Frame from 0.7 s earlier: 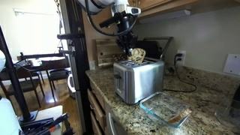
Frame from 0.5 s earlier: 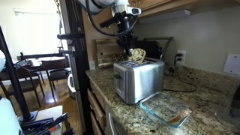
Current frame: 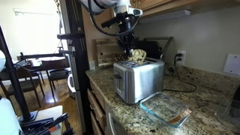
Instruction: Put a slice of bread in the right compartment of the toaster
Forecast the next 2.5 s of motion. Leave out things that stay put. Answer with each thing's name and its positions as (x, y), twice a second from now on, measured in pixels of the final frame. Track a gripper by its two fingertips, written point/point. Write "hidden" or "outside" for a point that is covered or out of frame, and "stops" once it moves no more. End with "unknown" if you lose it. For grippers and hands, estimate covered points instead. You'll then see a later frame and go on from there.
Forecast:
slice of bread: (138, 56) (138, 57) (138, 57) (138, 57) (136, 61) hidden
robot gripper: (130, 56)/(131, 57) (130, 56)/(132, 57) (130, 56)/(132, 57) (130, 56)/(132, 57) (129, 55)/(133, 56) (125, 53)/(137, 55)

